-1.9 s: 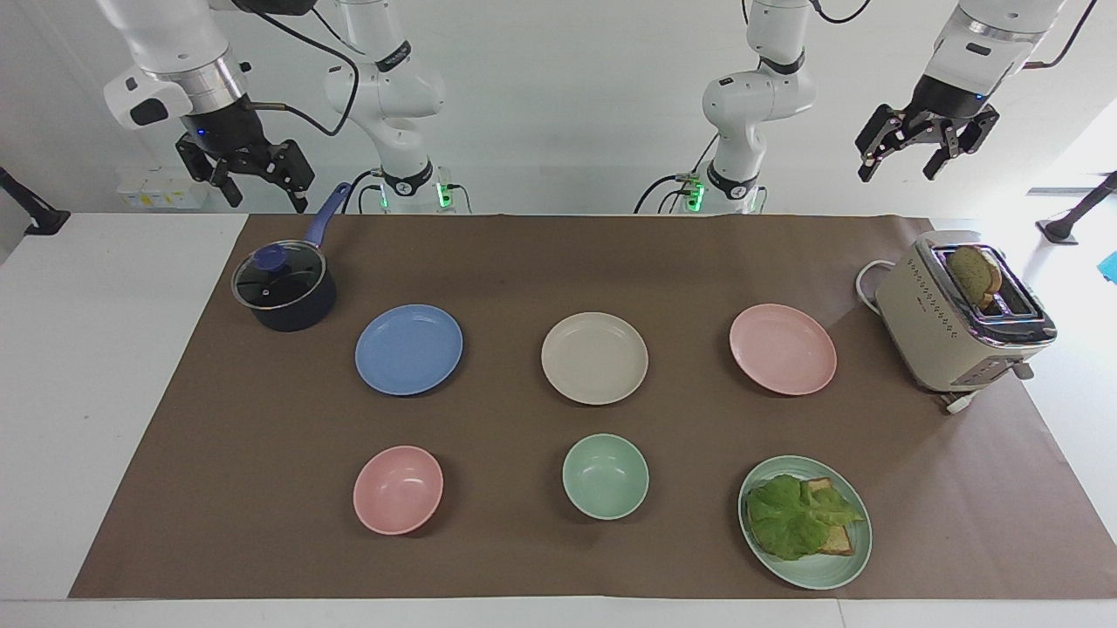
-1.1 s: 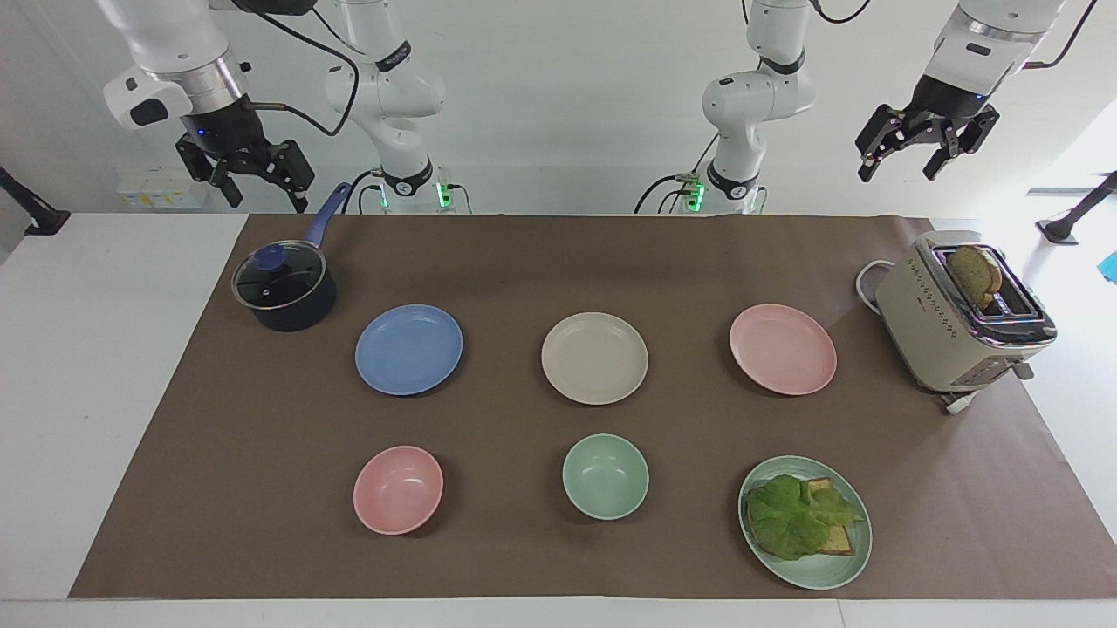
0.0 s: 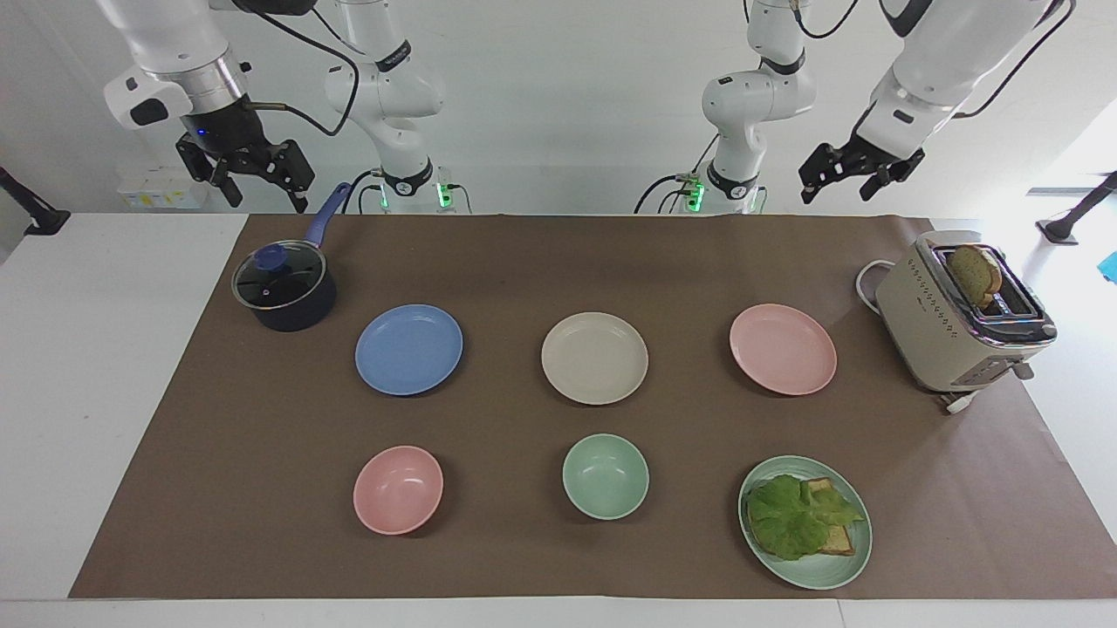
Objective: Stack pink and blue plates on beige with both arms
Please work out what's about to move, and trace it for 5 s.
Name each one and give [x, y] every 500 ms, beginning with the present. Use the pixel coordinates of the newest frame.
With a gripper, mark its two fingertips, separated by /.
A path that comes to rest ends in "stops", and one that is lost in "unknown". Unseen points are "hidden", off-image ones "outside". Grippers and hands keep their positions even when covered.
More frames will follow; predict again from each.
pink plate: [782, 349] [782, 349] [782, 349] [782, 349] [782, 350] [775, 320] [702, 294] [663, 297] [603, 320] [597, 343] [593, 354]
robot's left gripper: [809, 199]/[863, 196] [815, 279]/[858, 269] [807, 323]/[843, 311] [808, 333]/[829, 317] [817, 326]/[818, 326] [821, 293]/[822, 293] [744, 272]/[745, 271] [667, 292]/[668, 292] [640, 315]/[641, 315] [629, 320]/[655, 312] [697, 309]/[738, 295]

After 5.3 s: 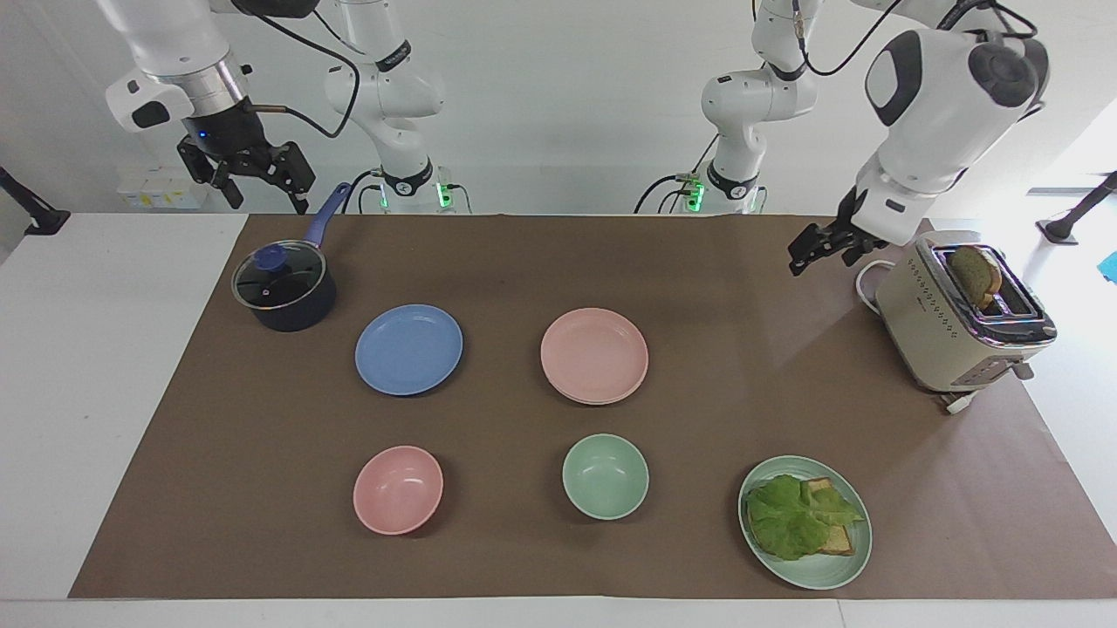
blue plate: [408, 349] [408, 349] [408, 349] [408, 349] [409, 350] [410, 351] [412, 351] [485, 329] [548, 331] [600, 342] [599, 349]
robot's left gripper: [795, 272]/[843, 262] [862, 229]/[922, 224] [867, 214]/[929, 209] stops
robot's right gripper: [240, 204]/[301, 210] [255, 227]/[313, 233] [297, 301]/[348, 303] [324, 349]/[365, 350] [345, 353]/[373, 353] [359, 354]/[363, 353] [372, 338]/[375, 338] [465, 325]/[468, 325] [541, 331]/[544, 331] [552, 344]/[554, 344] [545, 345]/[547, 345]

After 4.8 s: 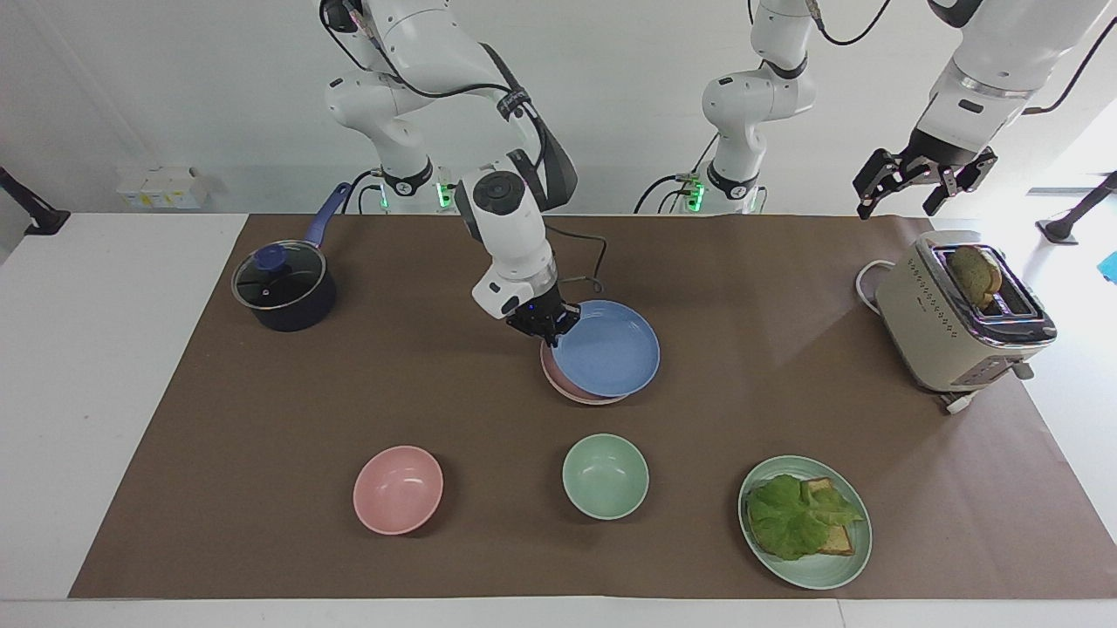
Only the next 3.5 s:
robot's right gripper: [548, 346]/[551, 346] [541, 344]/[544, 344] [528, 346]/[554, 345] [432, 344]/[482, 349] [334, 281]/[386, 292] [239, 205]/[298, 215] stops

